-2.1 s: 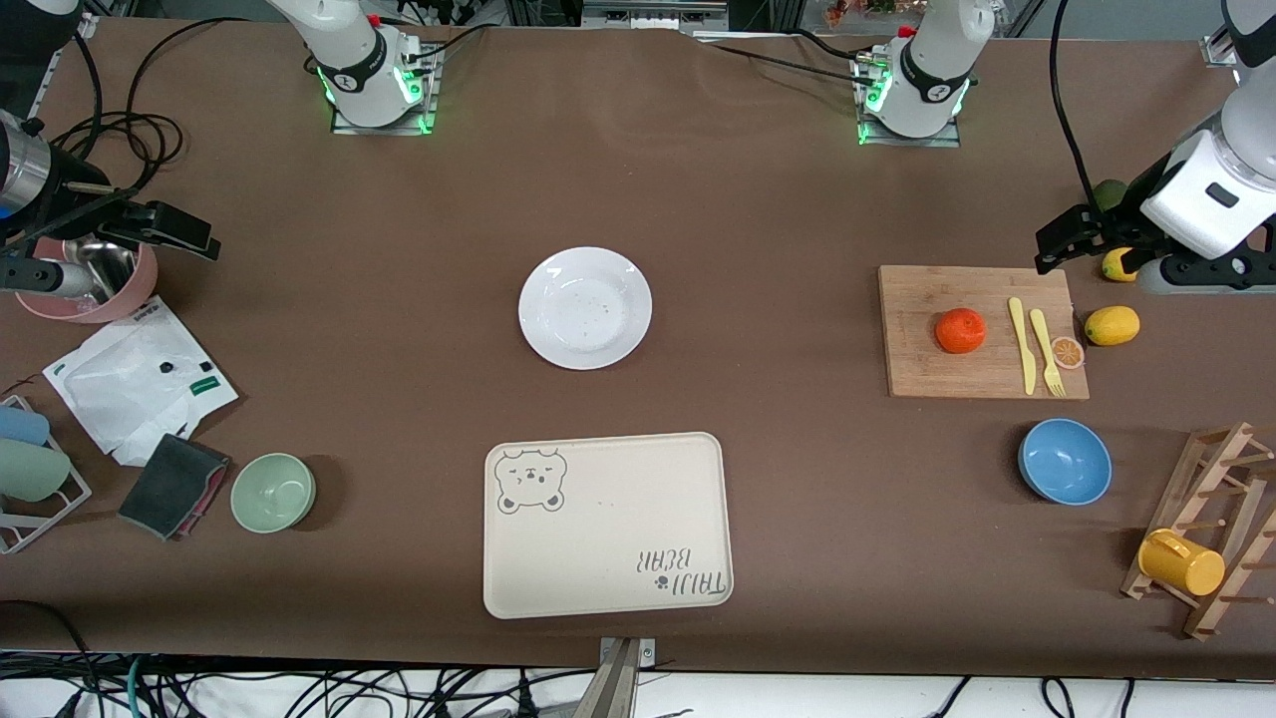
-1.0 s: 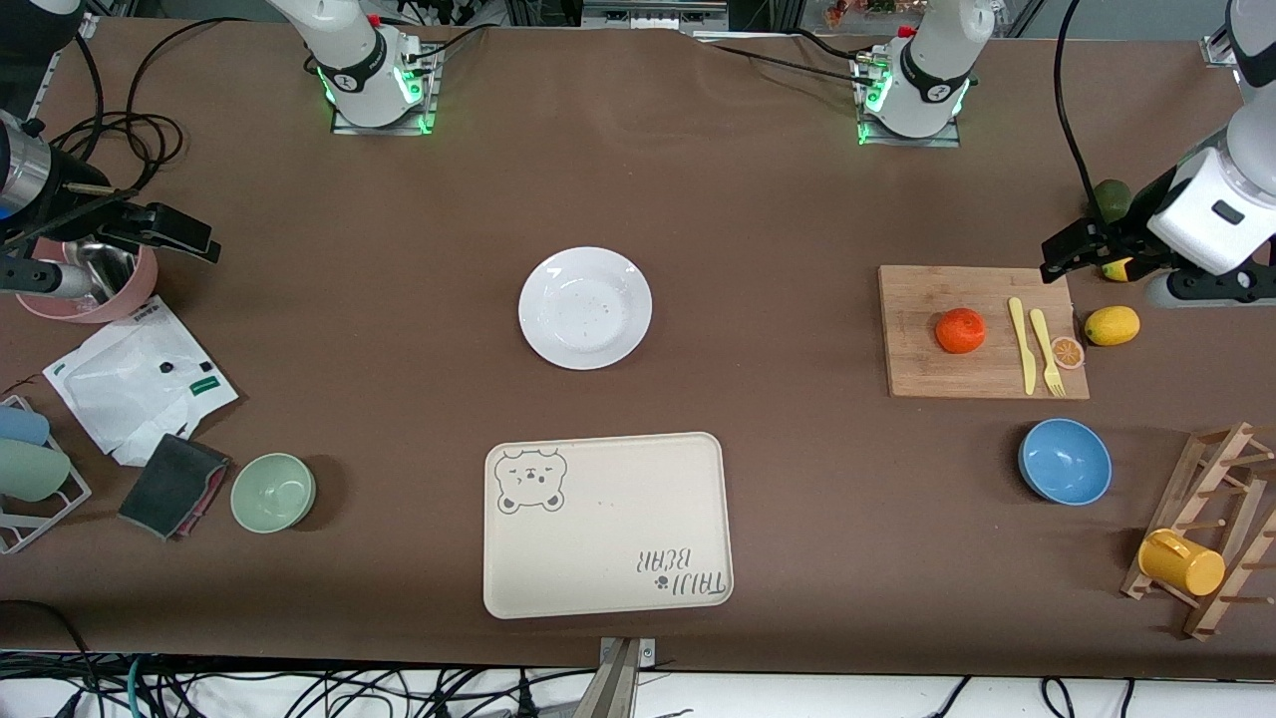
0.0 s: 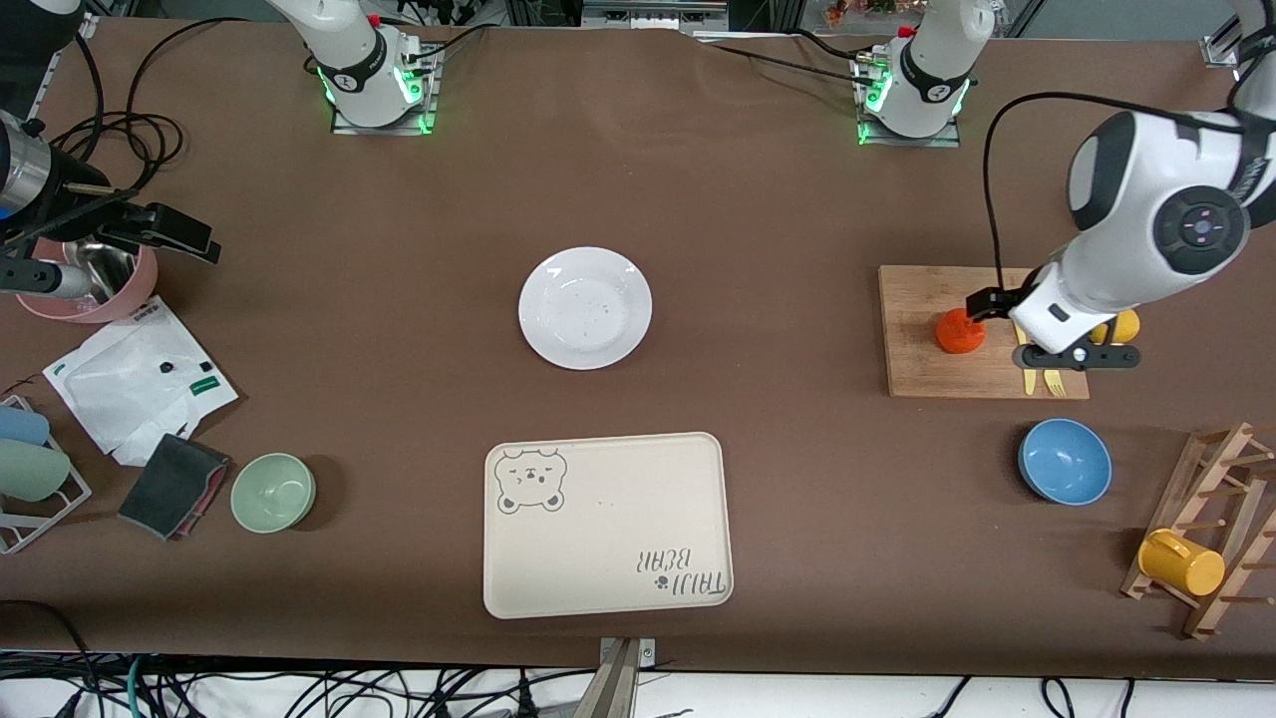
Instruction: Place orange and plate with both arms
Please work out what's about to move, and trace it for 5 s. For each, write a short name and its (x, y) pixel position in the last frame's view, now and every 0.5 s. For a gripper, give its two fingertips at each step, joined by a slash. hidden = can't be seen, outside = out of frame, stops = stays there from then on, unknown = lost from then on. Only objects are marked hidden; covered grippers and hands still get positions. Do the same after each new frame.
orange: (961, 331) (961, 331) (961, 331) (961, 331) (961, 331) hidden hidden hidden hidden (588, 301) (588, 301)
robot's left gripper: (976, 315)/(1041, 316) (939, 314)/(997, 316) (950, 324)/(1004, 326) (938, 333)/(990, 335) (940, 336)/(982, 338) (938, 336)/(981, 339) (893, 317)/(942, 315) (732, 284)/(778, 276) (588, 279)/(630, 268) (568, 297)/(606, 286) (563, 310)/(611, 295)

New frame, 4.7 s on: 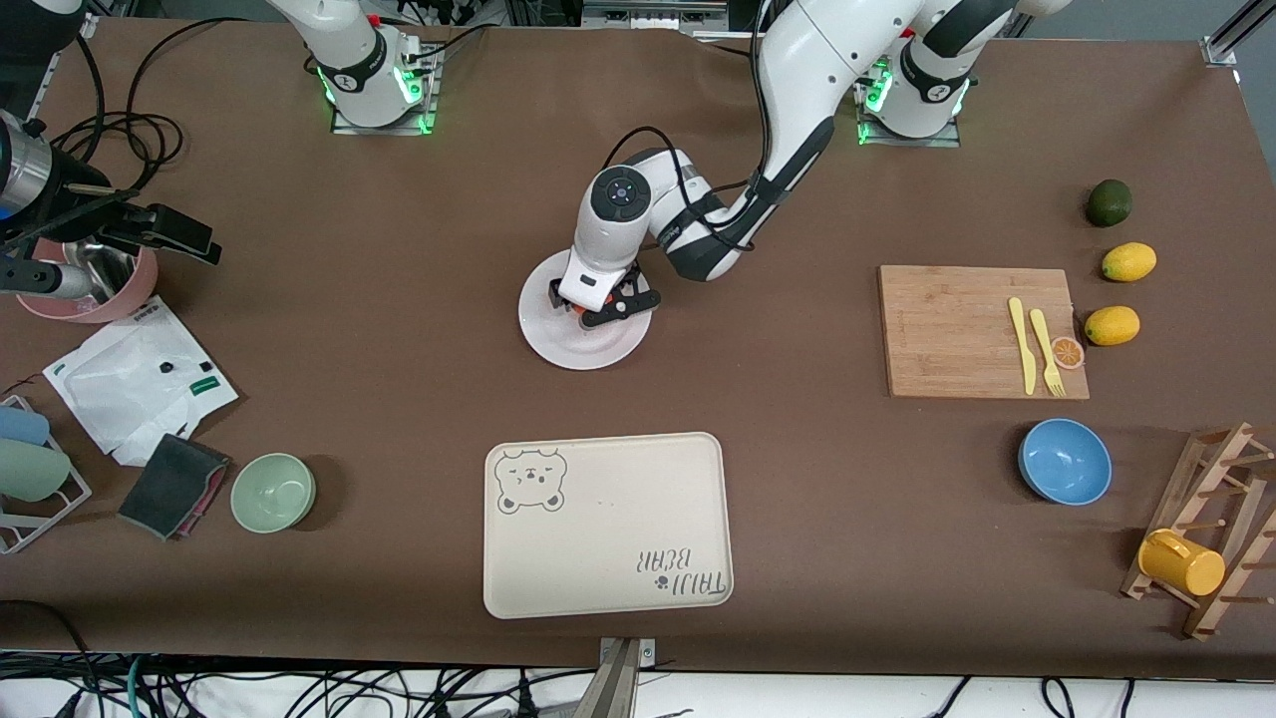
robot's left gripper: (567, 303)/(608, 290) (572, 313)/(620, 296) (645, 325)/(700, 308) (784, 374)/(846, 365) (901, 388)/(966, 389) (954, 344)/(1026, 350) (960, 317)/(1035, 324) (959, 315)/(1034, 322) (969, 302)/(1046, 309) (982, 292)/(1059, 297) (1026, 264)/(1103, 263)
robot's right gripper: (143, 249)/(214, 256) (143, 249)/(215, 257) (151, 251)/(224, 257) (173, 252)/(246, 257) (255, 277)/(324, 275) (336, 315)/(392, 308) (415, 320)/(463, 311) (466, 305)/(502, 293) (497, 300)/(527, 287) (515, 299)/(544, 289) (530, 298)/(549, 290)

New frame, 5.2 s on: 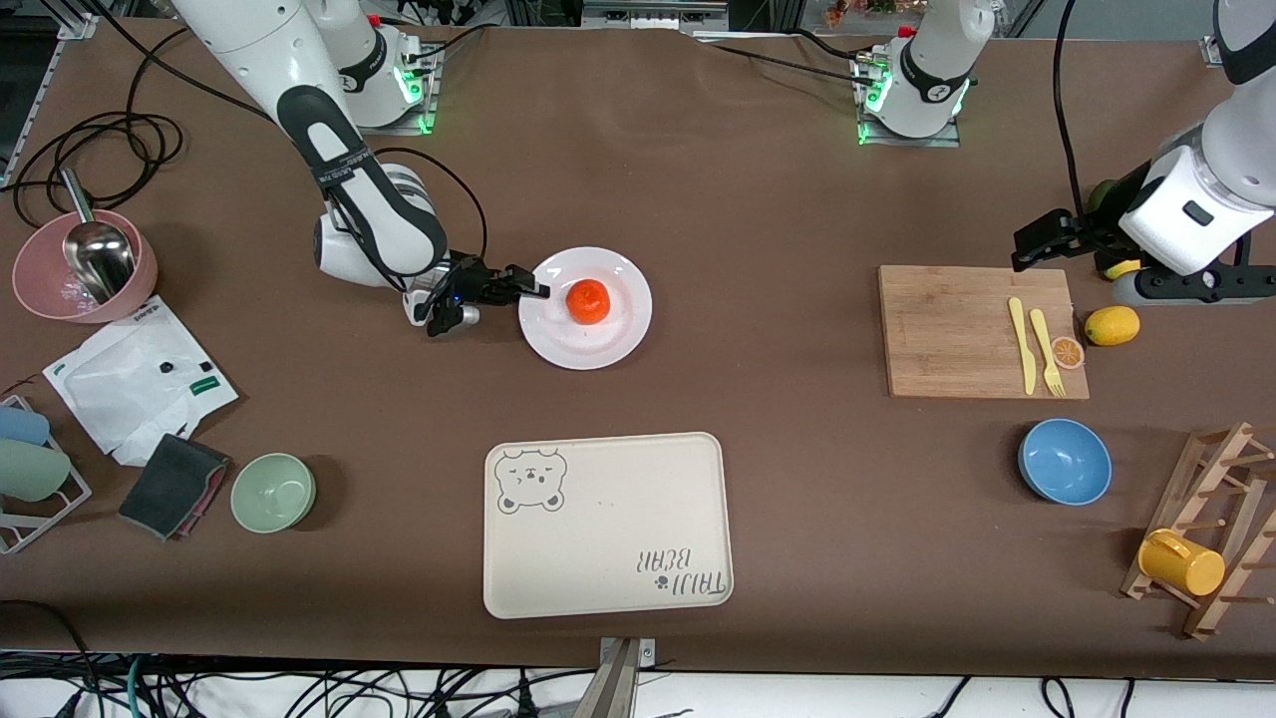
orange: (588, 301) (592, 296) (594, 304) (604, 341) (611, 398) (614, 456) (617, 476) (620, 489) stops
white plate: (584, 307) (588, 305) (590, 314) (596, 353) (603, 408) (606, 465) (608, 485) (610, 499) stops
robot's right gripper: (536, 298)/(549, 292) (543, 297)/(545, 295) (546, 300)/(548, 299) (555, 331)/(556, 331) (562, 381)/(564, 382) (564, 434)/(565, 435) (573, 460)/(574, 461) (567, 464)/(570, 466) (550, 462)/(570, 468) (518, 462)/(554, 459) (445, 419)/(492, 402)

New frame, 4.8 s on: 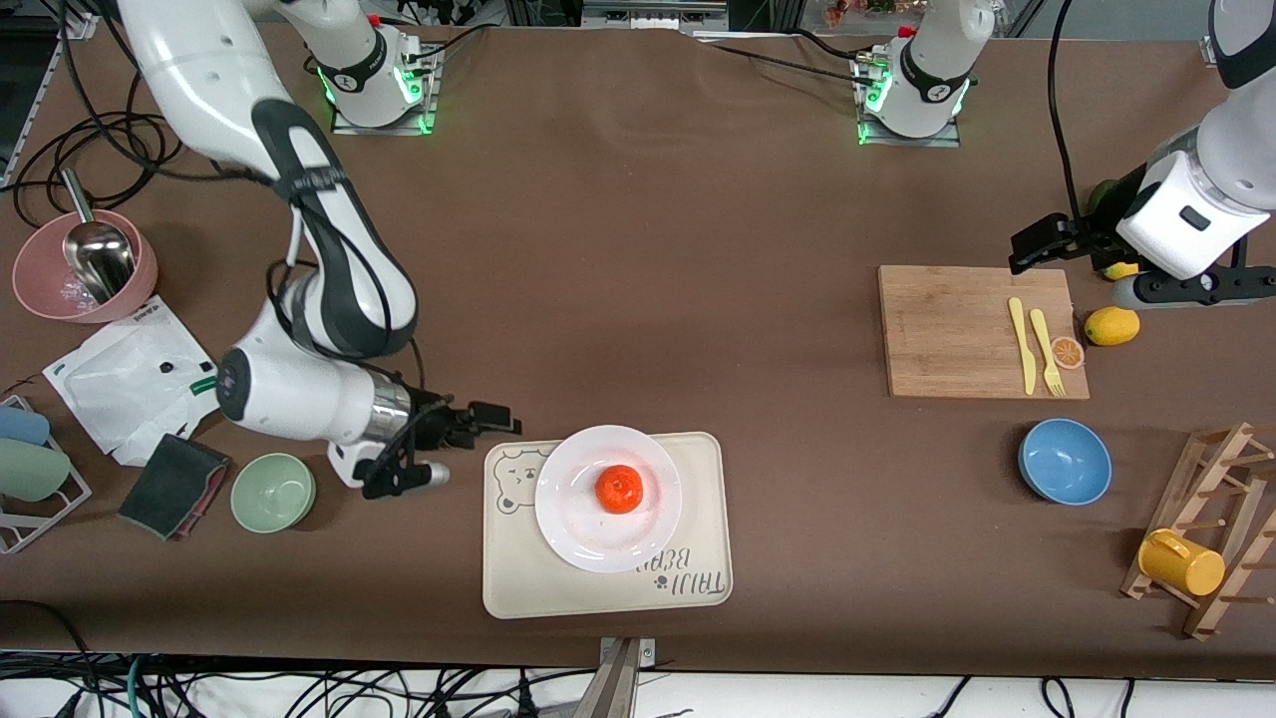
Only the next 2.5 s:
robot's right gripper: (475, 443)/(519, 430) (360, 360)/(413, 341) (240, 301)/(306, 284) (192, 255)/(270, 242) (182, 255)/(261, 243) (163, 254)/(245, 244)

